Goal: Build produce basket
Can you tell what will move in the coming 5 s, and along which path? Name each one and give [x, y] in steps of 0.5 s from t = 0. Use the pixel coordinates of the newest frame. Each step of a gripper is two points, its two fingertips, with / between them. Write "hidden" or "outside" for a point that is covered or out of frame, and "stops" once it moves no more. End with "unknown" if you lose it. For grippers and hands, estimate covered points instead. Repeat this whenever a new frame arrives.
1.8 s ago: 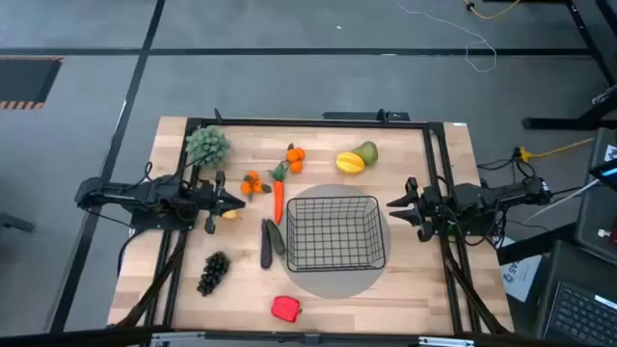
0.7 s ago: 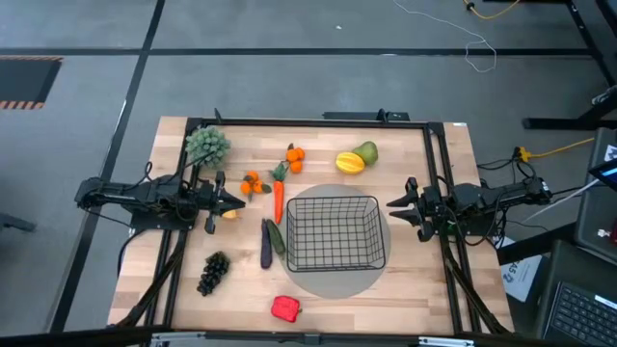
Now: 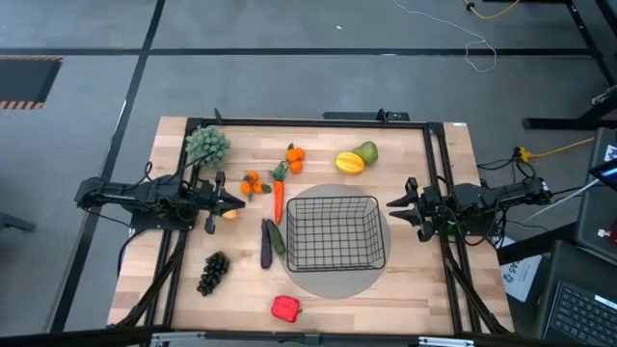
robot's left gripper: [246, 204]/[245, 205] [246, 204]/[245, 205] [246, 204]/[245, 205] [246, 204]/[246, 205] [245, 205]/[245, 206] [241, 198]/[241, 200] [247, 201]/[247, 202] [251, 185]/[251, 186] [254, 181]/[254, 181] [268, 187]/[268, 188] [277, 188]/[277, 188]
robot's right gripper: [390, 213]/[388, 205] [390, 213]/[388, 205] [391, 214]/[388, 207] [396, 204]/[393, 197] [400, 197]/[397, 190] [399, 191]/[398, 184] [398, 184]/[398, 177] stops

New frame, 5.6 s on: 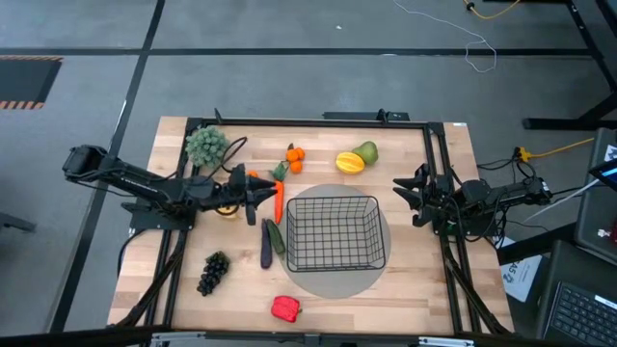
robot's left gripper: [276, 184]/[278, 190] [272, 173]/[276, 179] [260, 176]/[264, 181] [258, 179]/[262, 184] [258, 183]/[262, 188] [251, 184]/[255, 189] [252, 180]/[256, 185] [237, 183]/[240, 189] [239, 189]/[241, 195] [237, 186]/[240, 192] [241, 181]/[245, 189]

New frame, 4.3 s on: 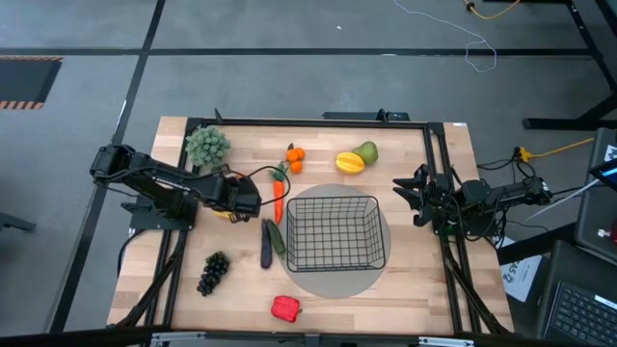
orange tangerine cluster: [254, 185] hidden hidden [253, 185] [253, 184] hidden hidden [305, 200] [308, 207] [313, 216] [315, 218]
robot's left gripper: [236, 185]/[239, 191] [239, 183]/[243, 191] [241, 181]/[245, 189] [242, 183]/[246, 191] [245, 183]/[249, 191] [247, 187]/[247, 187] [251, 179]/[251, 179] [279, 174]/[279, 174] [313, 206]/[313, 206] stops

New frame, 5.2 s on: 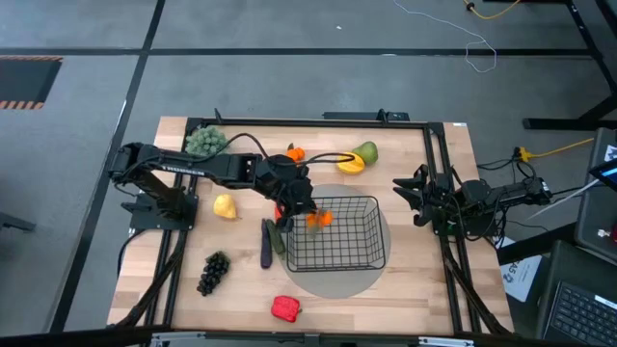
orange carrot: [279, 191] [279, 191] [279, 191] [279, 191] [279, 191] [279, 191] [279, 191] [281, 185] [287, 171] [294, 156] [318, 178]
robot's left gripper: [318, 209]/[317, 213] [314, 199]/[313, 208] [280, 154]/[283, 162] [286, 148]/[289, 154] [279, 161]/[282, 166] [279, 168]/[282, 172] [281, 173]/[284, 178] [281, 176]/[283, 179] [277, 165]/[277, 165] [287, 138]/[287, 138] [320, 177]/[320, 177]

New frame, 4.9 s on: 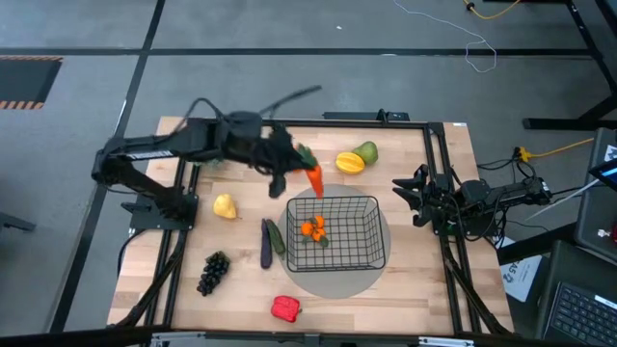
orange carrot: [312, 170] [341, 213] [352, 227] stops
robot's left gripper: [312, 166]/[312, 166] [342, 207]/[342, 208] [343, 200]/[340, 209] [318, 173]/[320, 182] [246, 178]/[250, 185] [204, 219]/[210, 225] [200, 214]/[205, 219] [226, 195]/[231, 201] [241, 175]/[245, 180] [237, 187]/[244, 192] [246, 205]/[253, 208]

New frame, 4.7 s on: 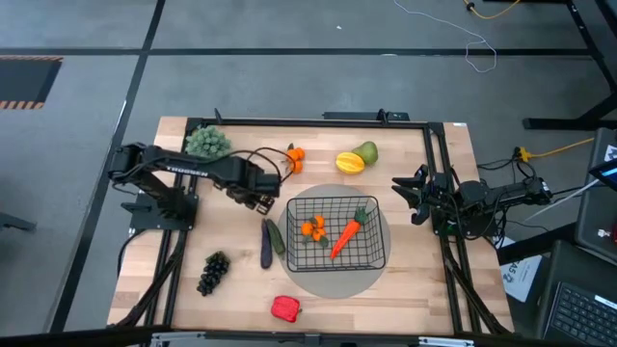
yellow pear: hidden hidden hidden [257, 183] [258, 182] [257, 182] [258, 181] [266, 183] [288, 171] [310, 158] [319, 173]
robot's left gripper: [244, 196]/[251, 200] [252, 205]/[260, 207] [255, 204]/[262, 205] [254, 202]/[261, 203] [258, 201]/[265, 201] [258, 200]/[265, 201] [257, 197]/[264, 198] [258, 197]/[258, 197] [272, 178]/[272, 178] [298, 166]/[298, 166] [315, 195]/[315, 195]

